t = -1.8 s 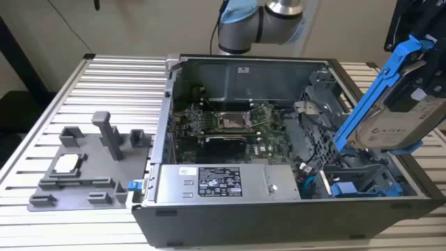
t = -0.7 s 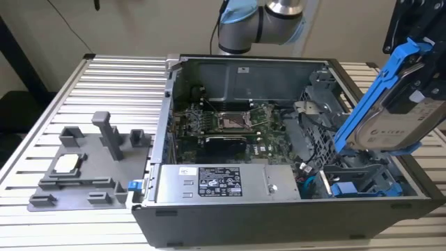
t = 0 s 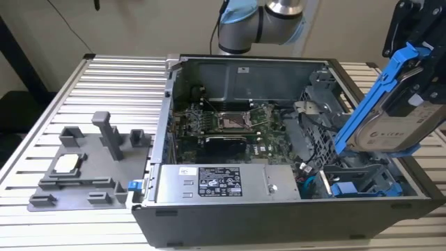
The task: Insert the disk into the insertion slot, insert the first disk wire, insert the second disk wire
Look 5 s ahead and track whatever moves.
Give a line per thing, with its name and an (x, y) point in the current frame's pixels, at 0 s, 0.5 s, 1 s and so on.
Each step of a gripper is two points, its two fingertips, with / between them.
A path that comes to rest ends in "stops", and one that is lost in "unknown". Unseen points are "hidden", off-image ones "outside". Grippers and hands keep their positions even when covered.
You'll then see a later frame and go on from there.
hard disk in blue caddy: (397, 108) (398, 110) (398, 113) (397, 116) (396, 120) (395, 124) (392, 129) (390, 132) (387, 136) (383, 139) (381, 142)
gripper: (381, 106)/(391, 120) (382, 109)/(392, 122) (382, 111)/(393, 125) (382, 115)/(392, 128) (381, 118)/(391, 132) (380, 122)/(390, 136) (378, 126)/(387, 139) (375, 130)/(384, 143) (372, 133)/(381, 146) (370, 136)/(378, 149) (367, 139)/(375, 152)

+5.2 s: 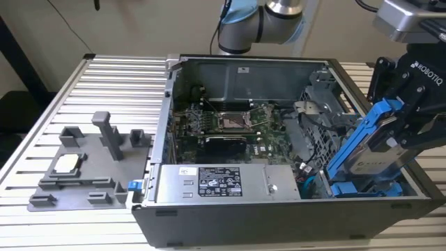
hard disk in blue caddy: (380, 144) (377, 147) (375, 150) (373, 153) (370, 155) (368, 158) (366, 160) (364, 162) (363, 164) stops
gripper: (366, 140)/(374, 153) (363, 143)/(371, 156) (362, 145)/(369, 158) (360, 148)/(367, 161) (357, 151)/(365, 164) (356, 153)/(363, 166) (354, 155)/(361, 168) (352, 157)/(359, 170) stops

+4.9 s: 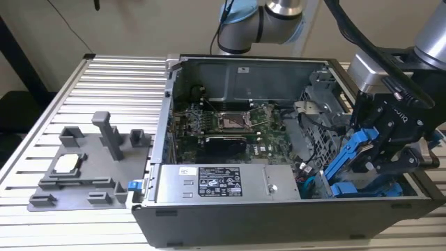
hard disk in blue caddy: (362, 165) (356, 174) (353, 181) (351, 186) stops
gripper: (351, 159)/(357, 172) (350, 157)/(359, 174) (350, 155)/(361, 175) (352, 152)/(363, 172) (352, 152)/(363, 172) (354, 152)/(365, 172) (360, 152)/(372, 172) (367, 151)/(379, 171) (374, 151)/(386, 170) (381, 150)/(394, 170) (388, 150)/(402, 169)

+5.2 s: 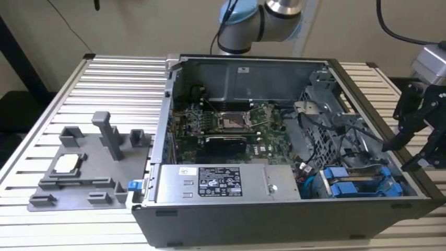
gripper: (391, 150)/(405, 169) (398, 149)/(412, 168) (398, 146)/(412, 165) (399, 144)/(413, 163) (398, 143)/(413, 162) (396, 141)/(412, 160) (394, 139)/(409, 158) (392, 139)/(407, 158) (391, 139)/(407, 158) (391, 140)/(407, 159) (386, 139)/(402, 156)

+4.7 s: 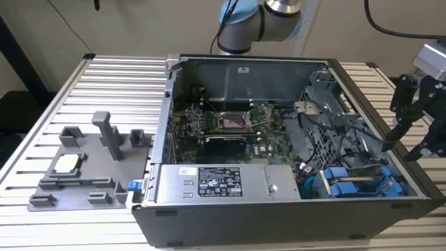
gripper: (389, 140)/(406, 158) (385, 139)/(401, 156) (383, 140)/(400, 156) (383, 139)/(399, 155) (382, 139)/(399, 155) (382, 140)/(398, 155) (384, 142)/(396, 154) (387, 145)/(392, 151) stops

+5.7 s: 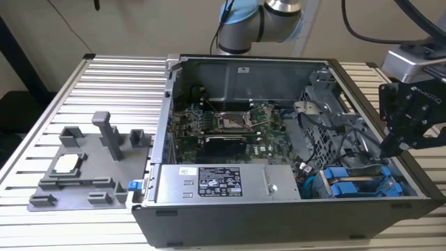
gripper: (385, 150)/(389, 154) (383, 151)/(387, 155) (382, 153)/(386, 157) (382, 157)/(386, 161) (382, 159)/(386, 164) (382, 161)/(385, 165) (381, 161)/(385, 165) (377, 154)/(381, 159) (375, 151)/(378, 156) (375, 152)/(378, 156) (376, 157)/(380, 161)

